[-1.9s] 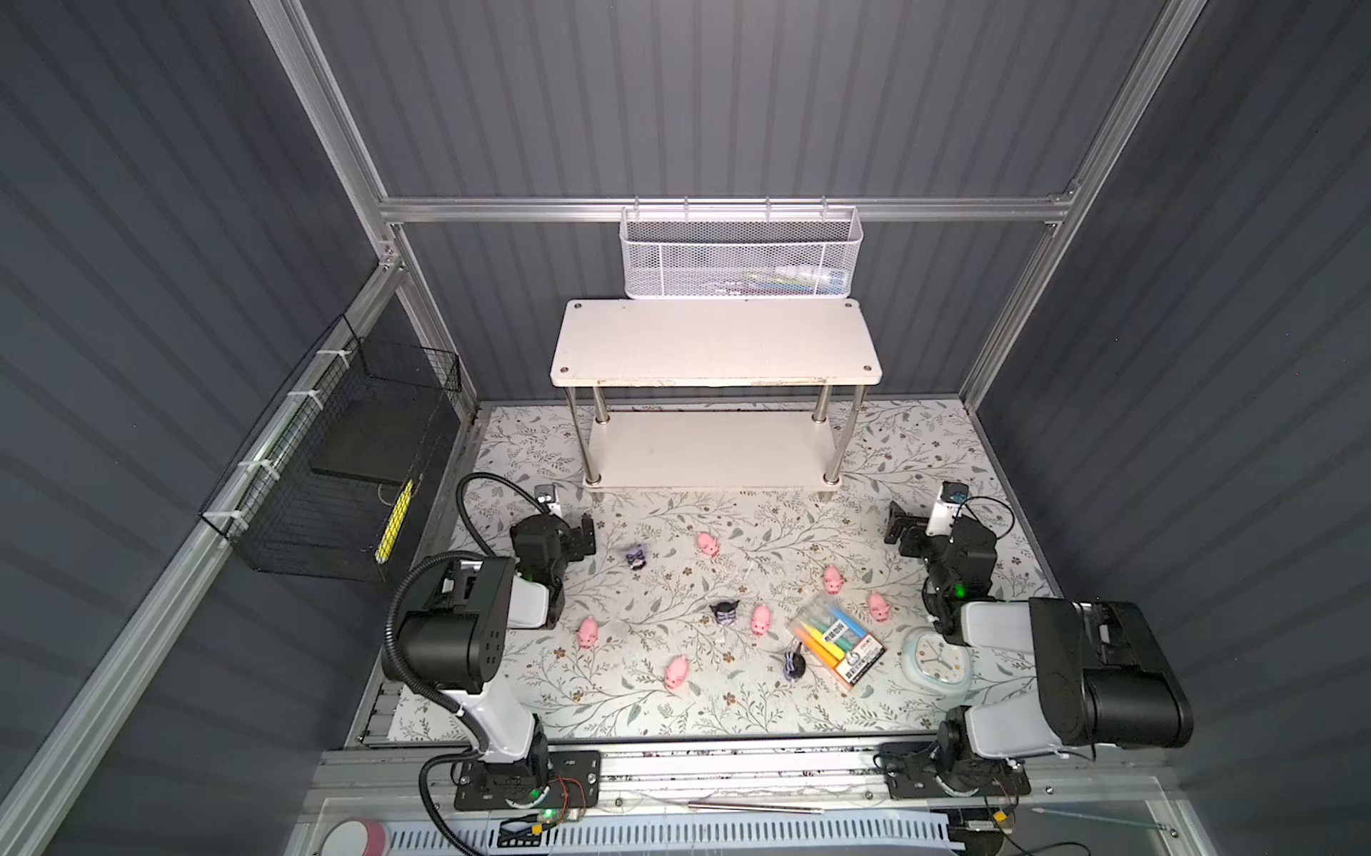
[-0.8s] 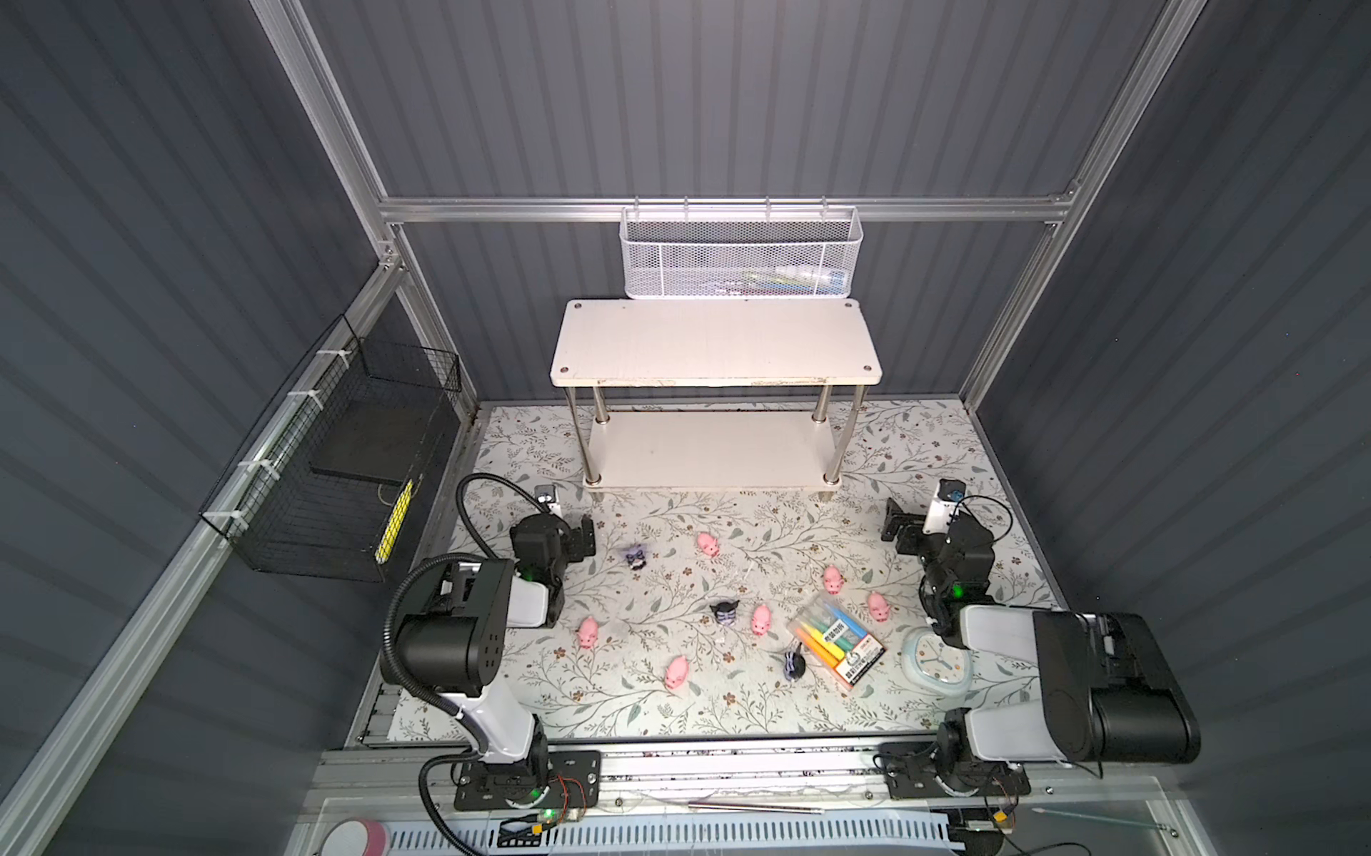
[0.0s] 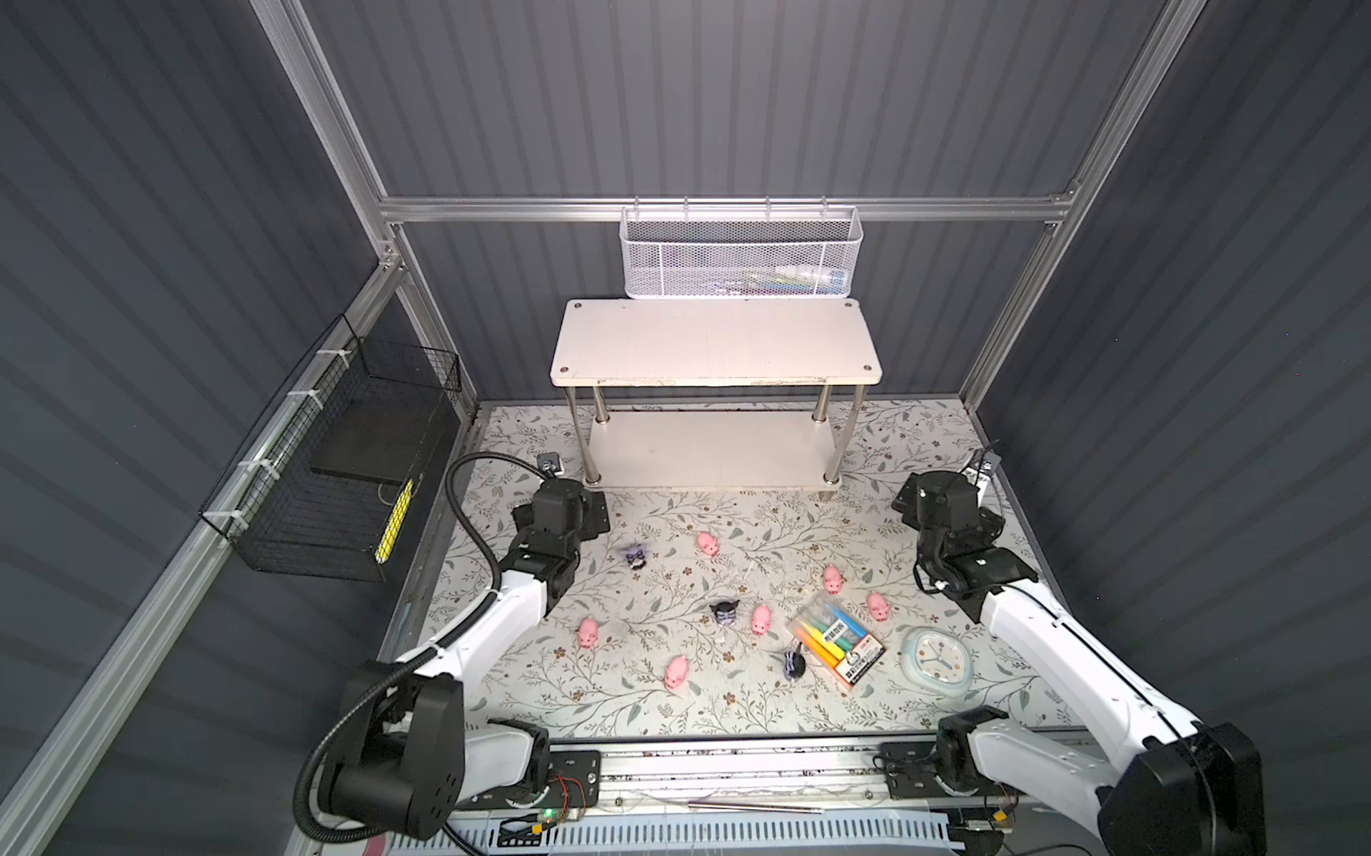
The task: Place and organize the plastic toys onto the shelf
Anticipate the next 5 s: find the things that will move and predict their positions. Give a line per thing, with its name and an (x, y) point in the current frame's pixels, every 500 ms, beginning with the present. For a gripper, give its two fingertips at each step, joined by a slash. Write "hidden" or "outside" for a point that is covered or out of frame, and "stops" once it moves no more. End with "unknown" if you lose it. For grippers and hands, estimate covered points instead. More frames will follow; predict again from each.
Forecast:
robot's left gripper: (536, 506)/(591, 496) (568, 551)/(622, 535) (595, 585)/(650, 568) (608, 575)/(661, 558) (615, 568)/(666, 551) (611, 566)/(661, 548) (616, 565)/(661, 551) (616, 562)/(652, 551) stops
robot's right gripper: (919, 481)/(975, 509) (885, 522)/(945, 540) (872, 526)/(932, 539) (832, 546)/(882, 552) (827, 547)/(874, 551) (821, 544)/(868, 549) stops

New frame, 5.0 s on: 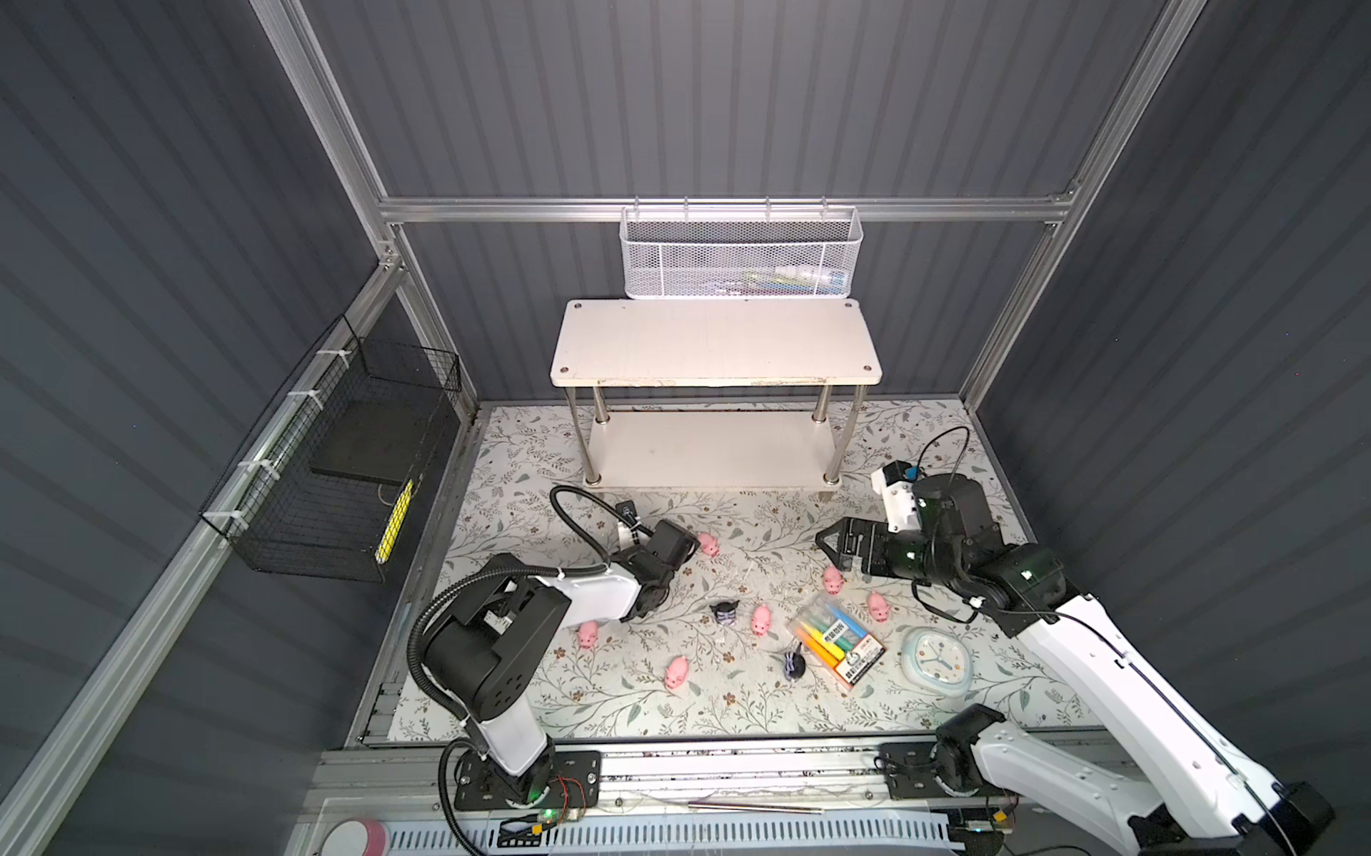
robot's left gripper: (625, 557)/(645, 551) (627, 556)/(647, 550) (623, 549)/(644, 544) (624, 510)/(647, 506) (617, 447)/(644, 445) (620, 394)/(648, 394) (602, 363)/(629, 362) (576, 352)/(602, 349) stops
robot's right gripper: (817, 538)/(864, 545) (818, 538)/(865, 545) (821, 538)/(868, 545) (795, 561)/(841, 556) (777, 555)/(824, 543) (780, 550)/(828, 538) (770, 527)/(820, 515) (733, 467)/(785, 449) (722, 452)/(775, 434) (729, 445)/(781, 430) (729, 443)/(780, 429)

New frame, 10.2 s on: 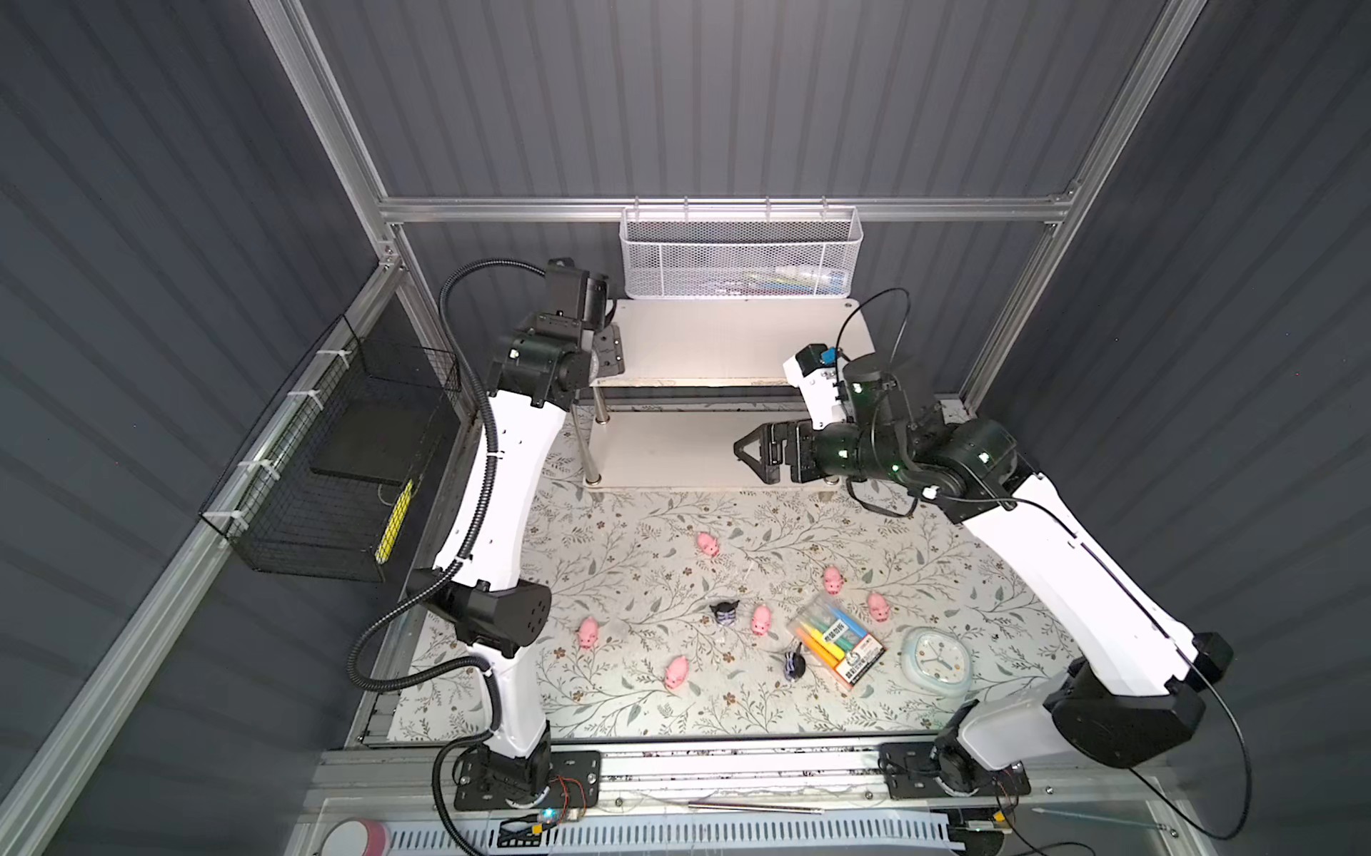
robot's left gripper: (551, 350)/(601, 344) (517, 362)/(573, 352) (520, 500)/(572, 485) (591, 569)/(637, 561) (604, 596)/(651, 593) (586, 596)/(642, 591) (573, 603)/(630, 596) stops
robot's right gripper: (735, 449)/(786, 440) (769, 460)/(822, 451) (793, 544)/(846, 531) (780, 582)/(835, 570) (766, 610)/(814, 602) (731, 622)/(775, 614) (706, 623)/(749, 615) (701, 615)/(743, 610) (701, 611)/(739, 606) (701, 610)/(736, 606) (706, 630)/(745, 622)

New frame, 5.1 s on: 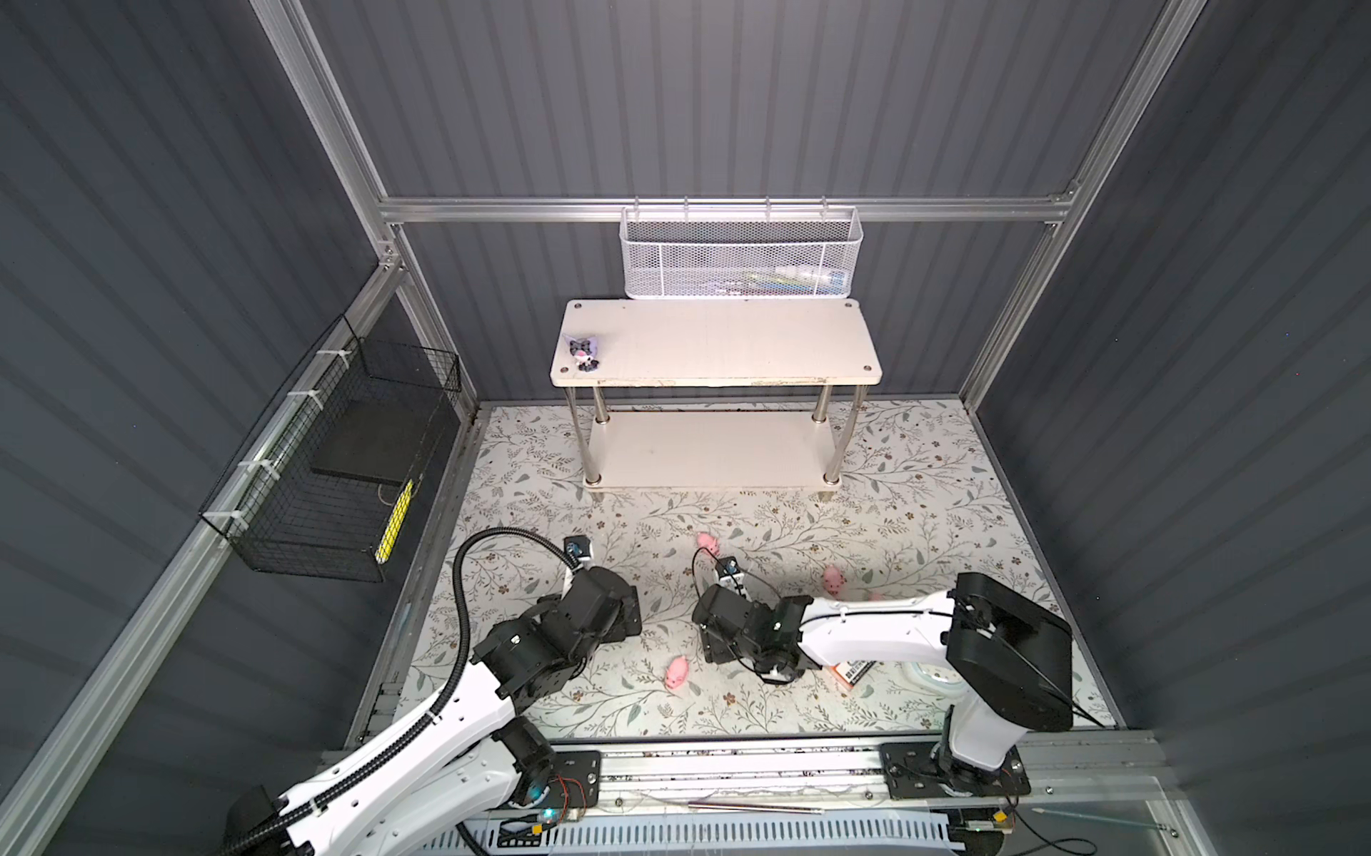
robot's left gripper: (574, 601)/(632, 594) (571, 600)/(628, 593) (570, 601)/(628, 594) (571, 600)/(628, 593) (572, 597)/(629, 590) (570, 596)/(628, 589) (569, 596)/(627, 589) (568, 597)/(626, 590) (572, 581)/(634, 578) (579, 545)/(643, 546) (568, 515)/(632, 512)
robot's right gripper: (704, 632)/(743, 622) (707, 622)/(744, 613) (704, 615)/(740, 606) (705, 615)/(738, 607) (707, 609)/(733, 603) (708, 609)/(732, 603) (713, 608)/(733, 604) (714, 606)/(734, 601) (705, 571)/(727, 565) (703, 507)/(726, 500) (700, 438)/(724, 430)

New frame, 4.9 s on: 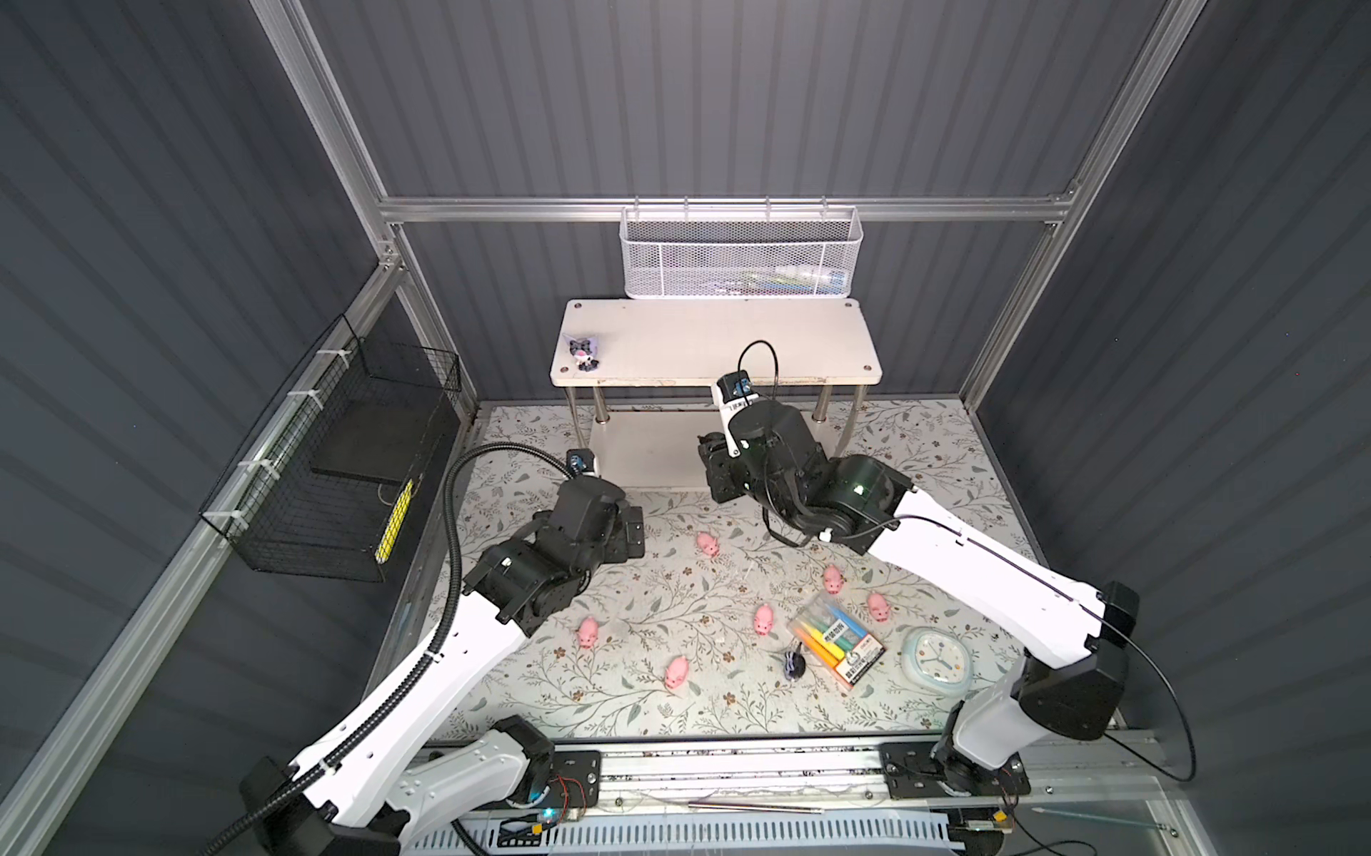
robot's left gripper: (569, 519)/(633, 516) (570, 499)/(635, 499) (538, 487)/(608, 486) (497, 422)/(578, 418) (562, 418)/(635, 425) (580, 416)/(651, 426) stops
robot's right gripper: (701, 450)/(725, 442) (688, 394)/(712, 386) (688, 366)/(711, 359) (688, 357)/(710, 351) (691, 354)/(713, 348) stops

